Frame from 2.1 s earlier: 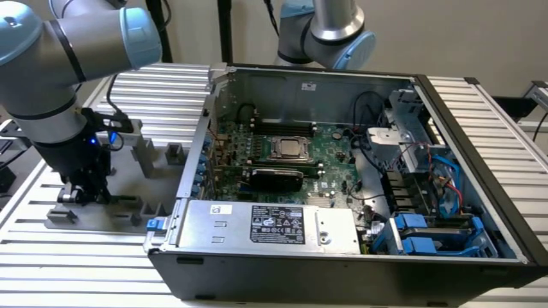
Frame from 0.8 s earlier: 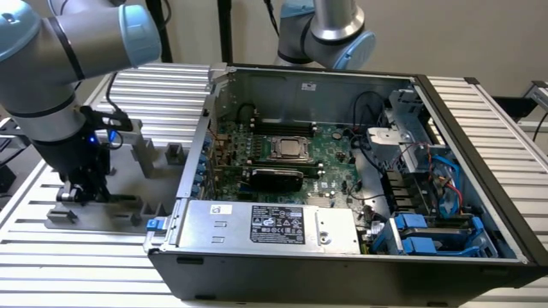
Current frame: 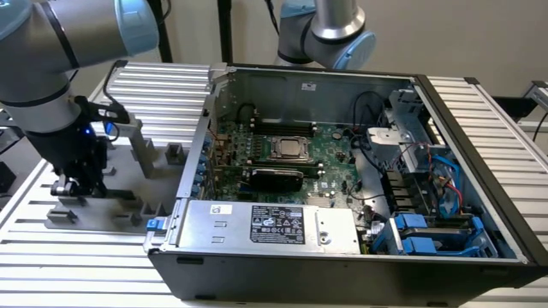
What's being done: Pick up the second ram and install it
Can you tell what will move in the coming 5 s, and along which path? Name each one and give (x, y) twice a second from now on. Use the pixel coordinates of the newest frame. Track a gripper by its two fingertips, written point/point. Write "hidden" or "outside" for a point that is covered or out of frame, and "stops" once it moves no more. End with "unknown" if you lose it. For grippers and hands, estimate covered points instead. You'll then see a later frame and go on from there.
green RAM stick: (95, 193) (92, 188) (87, 180) (81, 172) (76, 163) (71, 154) (68, 145) (68, 138) (71, 132) (76, 127) (81, 122)
gripper: (102, 194)/(101, 196) (99, 189)/(98, 191) (94, 181)/(93, 183) (88, 173)/(87, 175) (82, 164)/(81, 166) (77, 154)/(76, 156) (74, 146)/(73, 148) (74, 139)/(73, 141) (77, 133)/(76, 135) (82, 127)/(81, 129) (88, 123)/(87, 124)

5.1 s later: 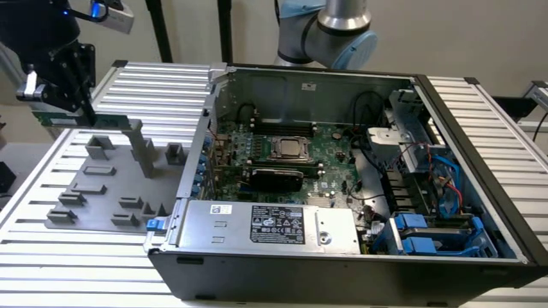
green RAM stick: (82, 121) (90, 117) (99, 113) (107, 110) (116, 106) (126, 103) (136, 101) (147, 98) (158, 96) (170, 94) (182, 93)
gripper: (90, 122)/(89, 124) (97, 118)/(96, 119) (105, 114)/(104, 116) (114, 111)/(113, 113) (123, 108)/(122, 109) (133, 105)/(132, 106) (143, 102)/(142, 104) (154, 100)/(153, 101) (165, 98)/(164, 99) (176, 96)/(176, 98) (188, 94)/(187, 96)

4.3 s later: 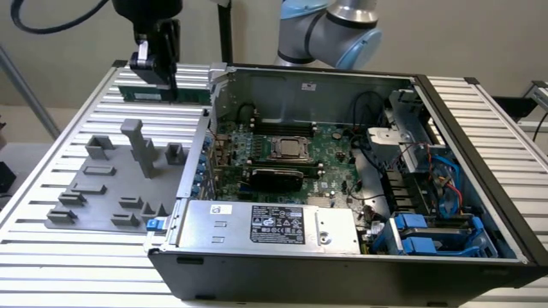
green RAM stick: (165, 95) (177, 93) (189, 92) (202, 90) (214, 89) (227, 88) (240, 87) (252, 89) (264, 90) (276, 92) (288, 94)
gripper: (172, 97)/(171, 98) (183, 95)/(183, 97) (195, 93)/(195, 95) (207, 92)/(207, 93) (220, 91)/(219, 92) (232, 89)/(231, 90) (245, 88)/(244, 89) (259, 87)/(259, 88) (273, 88)/(273, 90) (286, 91)/(286, 93) (291, 96)/(292, 97)

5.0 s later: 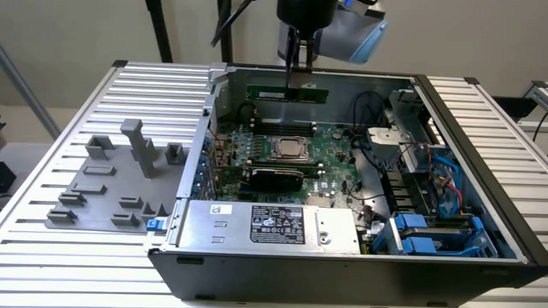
green RAM stick: (288, 94) (291, 98) (294, 101) (295, 102) (295, 102) (295, 103) (294, 105) (293, 109) (292, 112) (292, 115) (291, 120)
gripper: (291, 96)/(292, 97) (297, 99)/(297, 100) (299, 102)/(299, 103) (298, 104)/(299, 105) (299, 104)/(299, 105) (299, 104)/(299, 105) (298, 105)/(299, 106) (298, 109)/(298, 110) (296, 113)/(296, 114) (295, 117)/(295, 118) (295, 121)/(295, 122)

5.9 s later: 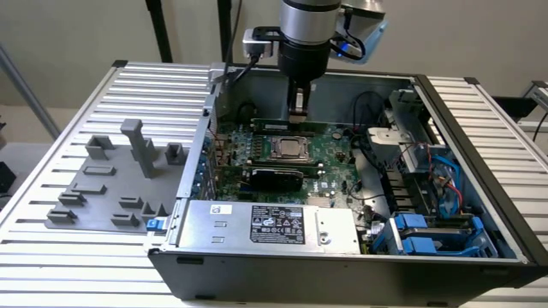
green RAM stick: (289, 127) (289, 132) (288, 135) (287, 139) (287, 143) (287, 146) (286, 148) (286, 151) stops
gripper: (294, 127)/(294, 129) (293, 131)/(293, 132) (293, 135)/(293, 136) (292, 139)/(292, 140) (292, 142)/(292, 144) (292, 146)/(292, 147) (291, 148)/(291, 150) (291, 151)/(291, 152) stops

